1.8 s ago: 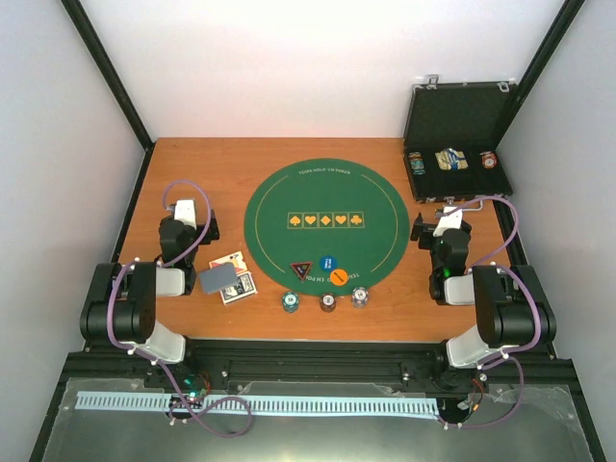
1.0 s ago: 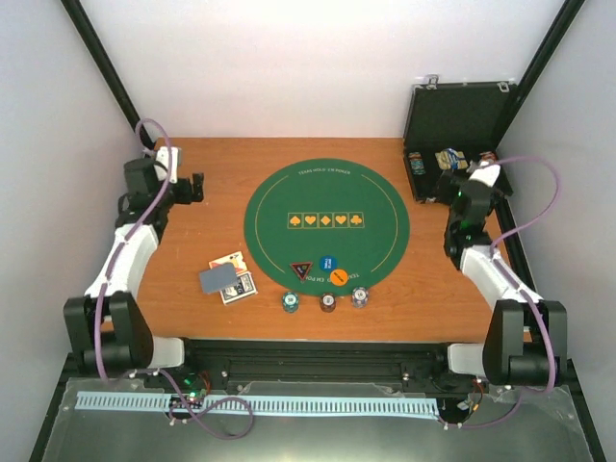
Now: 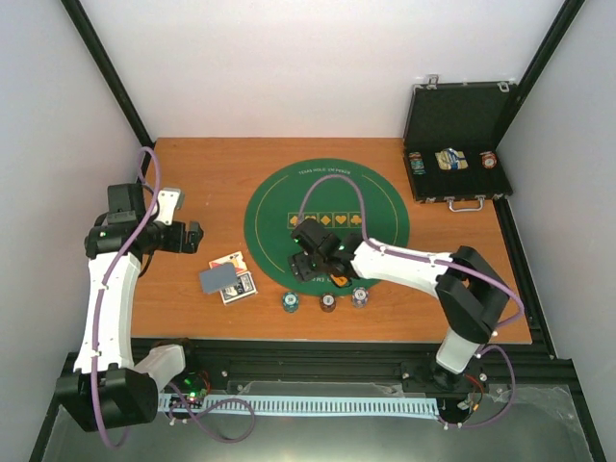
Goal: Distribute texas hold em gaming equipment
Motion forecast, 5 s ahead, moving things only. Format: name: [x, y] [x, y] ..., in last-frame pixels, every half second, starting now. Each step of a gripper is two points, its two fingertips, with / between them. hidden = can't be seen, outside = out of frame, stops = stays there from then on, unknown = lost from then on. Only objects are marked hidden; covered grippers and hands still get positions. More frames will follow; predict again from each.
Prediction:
robot's right gripper: [294, 266]/[320, 255] [299, 282]/[315, 274] [293, 272]/[304, 266] [274, 253]/[284, 248] [271, 240]/[283, 236] [298, 250]/[319, 241] [323, 270]/[343, 261] [324, 265]/[338, 260] [323, 230]/[334, 227] [317, 196]/[328, 195] [317, 193]/[335, 190]

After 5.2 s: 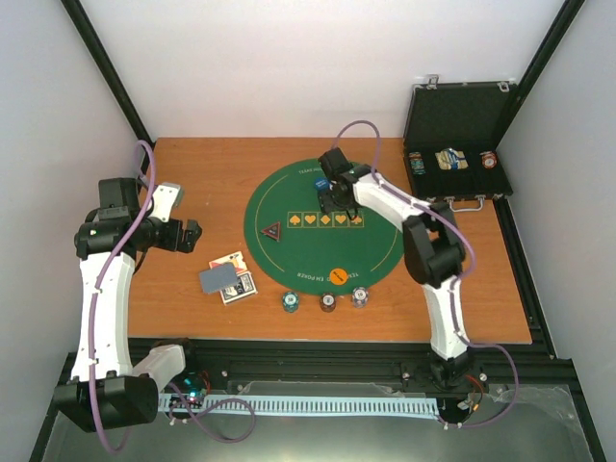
orange big blind button: [339, 277] [339, 277] hidden [365, 263] stops
robot's left gripper: [163, 222]/[200, 231] [166, 225]/[202, 235] [163, 223]/[200, 234] [163, 224]/[200, 235] [163, 226]/[200, 239] [162, 233]/[199, 246] stops
robot's right gripper: [325, 207]/[348, 202] [327, 278]/[350, 268] [329, 278]/[348, 271] [352, 263]/[369, 259] [358, 256]/[380, 253] [300, 266]/[331, 250] [282, 304]/[308, 285] [280, 306]/[301, 291] [282, 305]/[298, 293] stops

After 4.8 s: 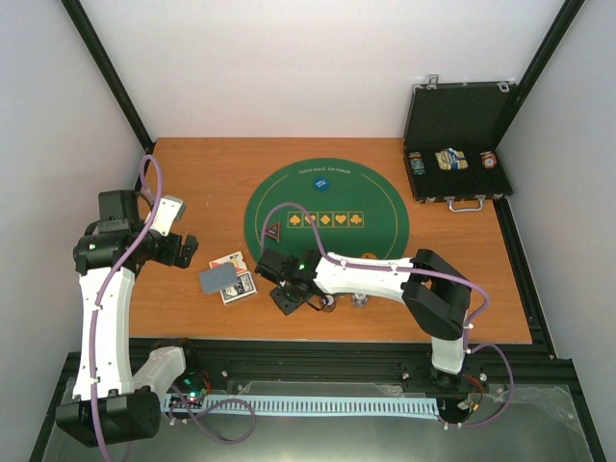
robot's right gripper: [282, 303]/[296, 292] [284, 302]/[296, 292] [284, 302]/[295, 293] [274, 290]/[286, 281] [271, 254]/[283, 247] [276, 253]/[287, 247] [275, 251]/[292, 242] [275, 259]/[300, 243] [277, 305]/[300, 286] [278, 306]/[297, 291] [282, 303]/[293, 294]

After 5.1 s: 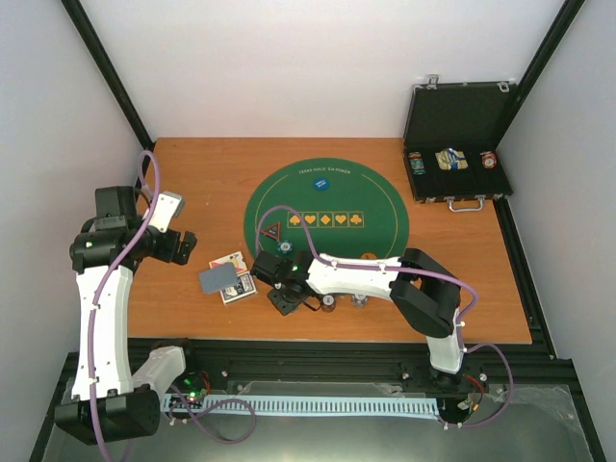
robot's right gripper: [282, 303]/[293, 293] [282, 280]/[294, 271] [304, 196]/[318, 191] [313, 198]/[325, 195] [313, 200]/[324, 197] [314, 198]/[325, 196] [313, 202]/[325, 200] [313, 208]/[325, 205] [308, 199]/[327, 194] [317, 225]/[336, 220] [315, 215]/[325, 212]

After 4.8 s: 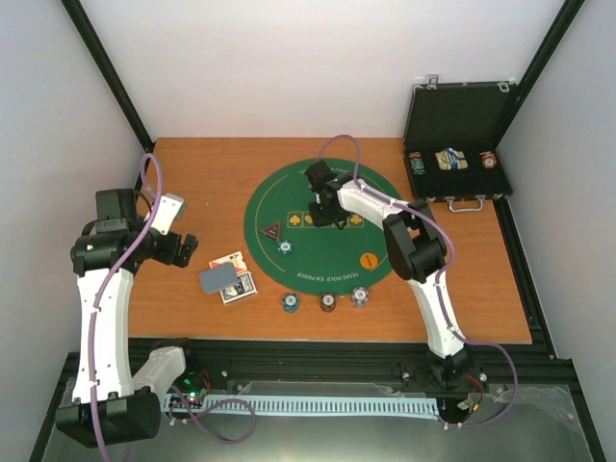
robot's right gripper: [318, 222]/[329, 219] [318, 211]/[324, 209] [315, 204]/[323, 202] [305, 233]/[330, 224] [279, 296]/[303, 279] [282, 307]/[300, 293] [284, 303]/[295, 295] [282, 300]/[293, 291] [307, 266]/[319, 260] [345, 248]/[358, 245] [345, 249]/[358, 246]

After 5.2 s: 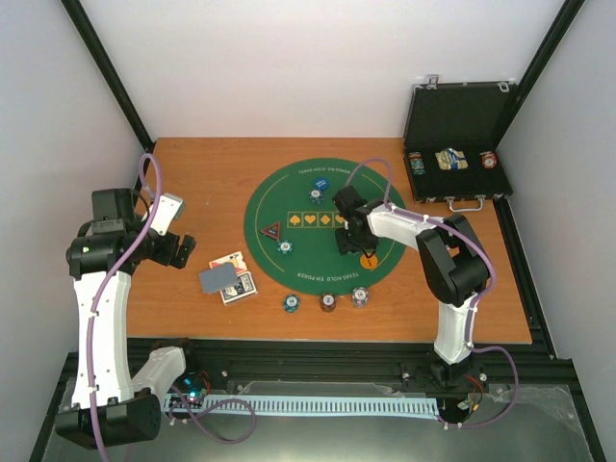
robot's right gripper: [343, 248]/[361, 245] [327, 242]/[353, 233] [310, 301]/[336, 285] [314, 308]/[335, 295] [319, 305]/[334, 295] [321, 303]/[334, 295] [317, 295]/[329, 287] [312, 282]/[325, 274] [295, 238]/[307, 232] [286, 232]/[298, 227] [283, 234]/[301, 227]

